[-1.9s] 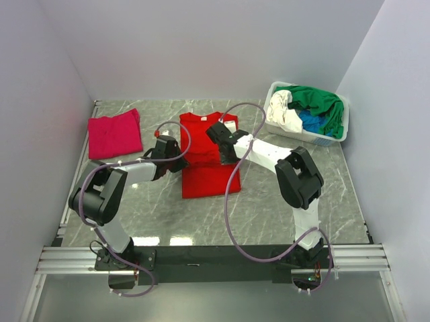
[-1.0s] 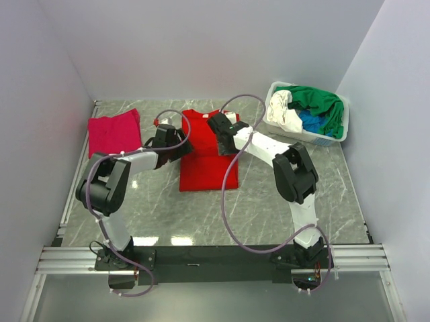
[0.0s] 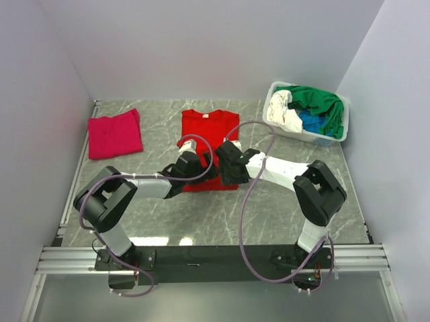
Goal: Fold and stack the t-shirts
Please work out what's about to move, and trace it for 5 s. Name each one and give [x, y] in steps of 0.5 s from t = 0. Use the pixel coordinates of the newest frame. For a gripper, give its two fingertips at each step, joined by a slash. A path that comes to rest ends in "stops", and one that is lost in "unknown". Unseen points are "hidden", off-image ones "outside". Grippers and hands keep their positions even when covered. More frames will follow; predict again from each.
red t-shirt: [210, 151] [210, 151] [210, 151] [210, 151] [210, 151] [210, 151] [210, 151] [210, 151] [210, 151] [211, 161] [215, 182]
robot's left gripper: [202, 176]/[219, 171] [202, 176]/[219, 171] [190, 171]/[209, 165] [173, 188]/[190, 182] [173, 188]/[189, 182] [171, 189]/[188, 182] [174, 186]/[186, 182] [177, 185]/[186, 182] [183, 186]/[183, 186] [186, 195]/[186, 195] [187, 219]/[187, 219]
robot's right gripper: [226, 184]/[237, 182] [228, 187]/[239, 186] [228, 187]/[240, 186] [229, 185]/[241, 185] [232, 187]/[243, 186] [232, 186]/[234, 186] [232, 186]/[232, 186] [232, 186]/[232, 186] [232, 186]/[232, 186] [238, 196]/[238, 196] [241, 222]/[241, 222]

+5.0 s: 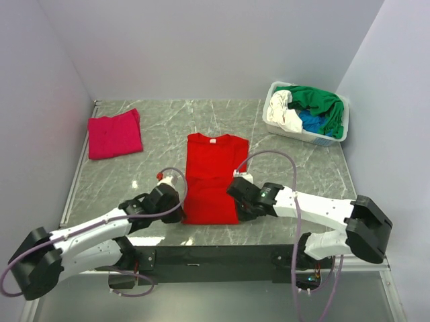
red t-shirt: [215, 180] [221, 208] [223, 207] [225, 199] [226, 192] [226, 191] stops
robot's left gripper: [185, 216]/[185, 216] [190, 244]/[190, 244] [197, 232]/[197, 232] [202, 203]/[202, 203] [199, 184]/[199, 184] [200, 183]/[200, 183] [199, 180]/[199, 180] [196, 177]/[196, 177] [186, 171]/[205, 166] [216, 183]/[235, 183] [225, 196]/[243, 197]
robot's right gripper: [240, 218]/[240, 218] [248, 248]/[248, 248] [250, 237]/[250, 237] [257, 202]/[257, 202] [255, 188]/[255, 188] [252, 182]/[252, 182] [250, 181]/[250, 181] [249, 177]/[249, 177] [242, 169]/[254, 168] [236, 165]/[249, 164] [233, 178]/[245, 177]

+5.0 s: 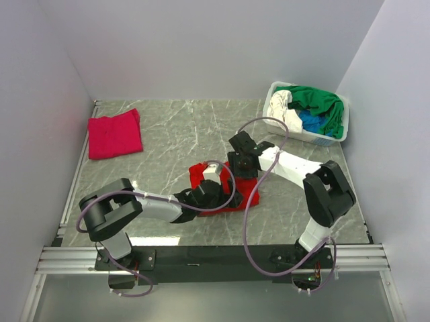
red t-shirt: [225, 188] [225, 188] [225, 188] [225, 188] [225, 188] [225, 188] [228, 187] [229, 187] [217, 176] [189, 152] [151, 126]
robot's left gripper: [225, 197]/[243, 197] [221, 194]/[240, 195] [213, 188]/[233, 188] [183, 190]/[200, 186] [187, 198]/[203, 193] [196, 195]/[210, 190] [210, 191]/[222, 186] [217, 189]/[225, 186] [210, 177]/[211, 177] [179, 149]/[180, 149] [145, 115]/[146, 115]
robot's right gripper: [233, 179]/[245, 178] [237, 185]/[250, 185] [240, 201]/[252, 200] [240, 193]/[253, 192] [234, 189]/[247, 188] [235, 190]/[248, 189] [234, 190]/[247, 190] [234, 190]/[247, 190] [237, 184]/[250, 183] [245, 150]/[258, 151] [243, 148]/[255, 149]

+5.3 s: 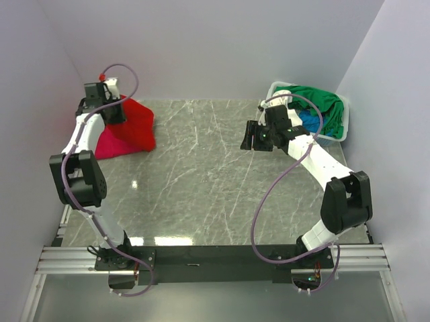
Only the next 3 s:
red t-shirt: [132, 125] [122, 127] [116, 131] stops
robot's left gripper: [125, 118]/[125, 118] [108, 121]/[108, 121] [106, 134]/[106, 134] [94, 140]/[113, 132] [81, 144]/[100, 131] [106, 141]/[127, 127] [141, 166]/[163, 159]
robot's right gripper: [242, 147]/[253, 148] [240, 148]/[252, 149] [240, 149]/[251, 150] [240, 149]/[251, 150] [239, 150]/[250, 151] [242, 151]/[254, 151] [250, 164]/[263, 164]

